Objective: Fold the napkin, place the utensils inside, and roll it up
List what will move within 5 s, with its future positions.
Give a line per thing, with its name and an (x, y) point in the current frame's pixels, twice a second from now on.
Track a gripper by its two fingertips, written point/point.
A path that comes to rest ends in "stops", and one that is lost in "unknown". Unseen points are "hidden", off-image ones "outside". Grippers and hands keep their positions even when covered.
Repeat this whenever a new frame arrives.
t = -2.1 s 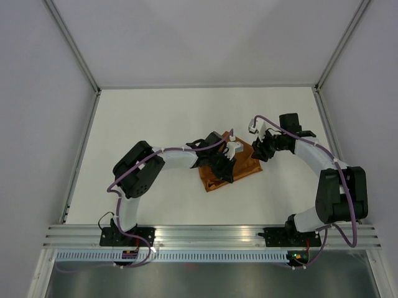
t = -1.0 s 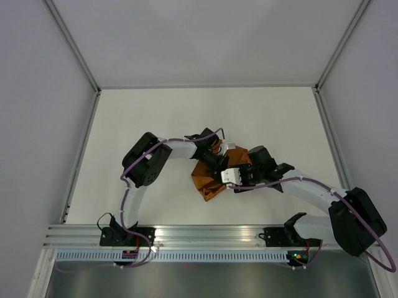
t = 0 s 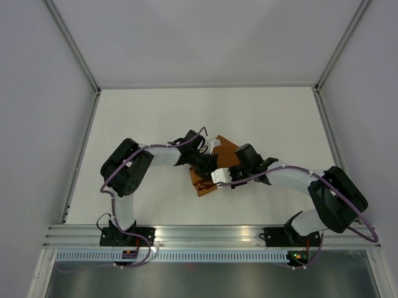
brown cloth napkin: (216, 166) (223, 159) (225, 160) (228, 161) (228, 162) (229, 162) (230, 162) (230, 163) (230, 165) (227, 168) (223, 170)
robot's left gripper: (216, 181)/(220, 181) (195, 161)/(201, 161) (209, 165)/(216, 171) (223, 164)/(228, 171) (218, 175)/(223, 181) (223, 172)/(228, 178) (226, 176)/(228, 178) (228, 176)/(230, 178) (231, 179)/(233, 181) (229, 180)/(230, 181) (226, 185)/(227, 185)
robot's right gripper: (227, 180)/(227, 180) (227, 171)/(227, 171) (229, 171)/(229, 171) (231, 173)/(231, 173) (231, 175)/(231, 175) (231, 175)/(231, 175) (231, 175)/(231, 175) (233, 174)/(233, 169) (242, 155)/(245, 148) (251, 158)/(254, 150) (244, 181)/(245, 170)

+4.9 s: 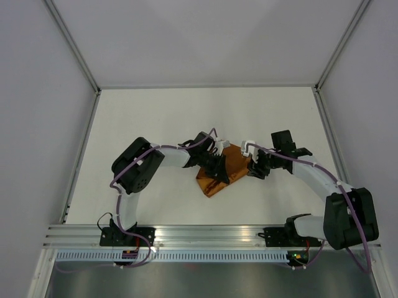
brown cloth napkin: (224, 169) (222, 175) (220, 179) (219, 179) (216, 177) (214, 174) (215, 171) (220, 171) (222, 172) (224, 173) (225, 174)
robot's left gripper: (227, 183)/(228, 183) (224, 191)/(226, 191) (223, 194)/(224, 194) (221, 194)/(222, 194) (216, 191)/(220, 190) (199, 172)/(205, 171) (182, 166)/(188, 165) (203, 174)/(210, 179) (219, 178)/(224, 184) (222, 182)/(225, 186) (224, 183)/(224, 183)
robot's right gripper: (247, 174)/(248, 165) (237, 190)/(236, 178) (230, 195)/(228, 184) (225, 190)/(225, 187) (223, 188)/(223, 188) (221, 186)/(221, 186) (220, 179)/(220, 179) (222, 181)/(222, 181) (223, 183)/(223, 183) stops

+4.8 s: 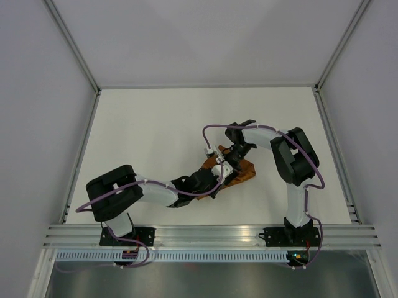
brown cloth napkin: (225, 173) (226, 174) (229, 174) (232, 173) (231, 172) (230, 173) (225, 179) (222, 185) stops
robot's left gripper: (223, 182)/(225, 184) (227, 184)/(227, 184) (229, 182)/(229, 182) (230, 182)/(230, 182) (231, 182)/(231, 182) (228, 182)/(228, 182) (222, 189)/(222, 189) (220, 196)/(220, 196) (219, 198)/(219, 198) (215, 195)/(215, 195) (203, 186)/(207, 185)
robot's right gripper: (225, 184)/(225, 184) (227, 184)/(227, 181) (231, 179)/(232, 173) (234, 171)/(238, 164) (234, 154)/(239, 147) (249, 150)/(253, 141) (241, 194)/(240, 181) (233, 201)/(230, 189) (233, 200)/(232, 194) (230, 192)/(230, 192) (229, 186)/(229, 186)

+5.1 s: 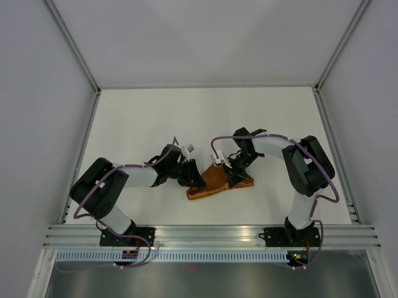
brown cloth napkin: (219, 183) (222, 185) (225, 190) (226, 191) (228, 190) (228, 189) (225, 188) (223, 188) (222, 188) (221, 188) (219, 185)
robot's left gripper: (201, 184)/(205, 184) (207, 176)/(211, 179) (217, 189)/(222, 193) (224, 194)/(227, 199) (227, 196)/(229, 198) (227, 194)/(228, 195) (224, 194)/(225, 194) (222, 195)/(224, 195) (222, 196)/(223, 196) (221, 197)/(222, 196) (212, 191)/(215, 191)
robot's right gripper: (229, 186)/(229, 186) (232, 191)/(232, 191) (236, 196)/(236, 196) (236, 196)/(236, 196) (237, 194)/(236, 190) (242, 172)/(243, 166) (245, 179)/(246, 169) (239, 200)/(237, 189) (235, 200)/(233, 189) (231, 193)/(230, 191) (229, 192)/(229, 192)

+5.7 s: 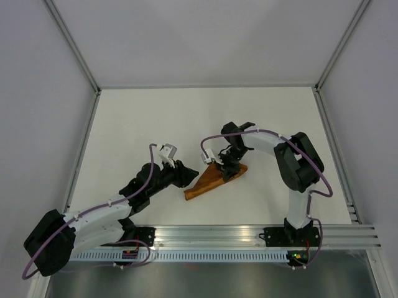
brown cloth napkin: (215, 180) (217, 184) (220, 187) (220, 188) (222, 188) (223, 187) (225, 185) (224, 183) (223, 184) stops
robot's left gripper: (193, 169)/(198, 172) (206, 179)/(212, 184) (218, 185)/(224, 192) (219, 187)/(224, 193) (222, 189)/(223, 190) (226, 188)/(227, 189) (225, 186)/(226, 187) stops
robot's right gripper: (224, 181)/(224, 180) (226, 185)/(226, 185) (227, 188)/(227, 188) (227, 188)/(227, 188) (228, 188)/(228, 187) (228, 174)/(228, 170) (242, 153)/(244, 148) (242, 181)/(242, 170) (236, 194)/(234, 182) (231, 192)/(229, 181) (228, 185)/(228, 183)

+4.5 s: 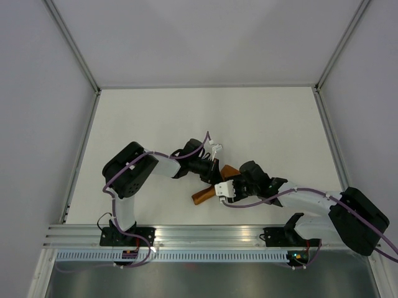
brown cloth napkin: (221, 185) (221, 185) (218, 184) (219, 179) (221, 176) (222, 178) (224, 178) (226, 178) (229, 178) (230, 175) (230, 174)
robot's left gripper: (223, 186)/(224, 186) (222, 186)/(223, 186) (207, 179)/(212, 181) (189, 164)/(195, 167) (207, 172)/(214, 178) (218, 176)/(224, 184) (222, 179)/(224, 182) (225, 180)/(225, 180) (228, 180)/(228, 180) (230, 175)/(230, 175) (230, 174)/(230, 174)
robot's right gripper: (231, 191)/(229, 181) (228, 185)/(228, 183) (228, 183)/(228, 181) (226, 177)/(225, 175) (227, 177)/(226, 176) (228, 179)/(227, 178) (228, 180)/(228, 179) (229, 176)/(228, 171) (234, 158)/(235, 152) (247, 155)/(249, 148) (253, 175)/(255, 167)

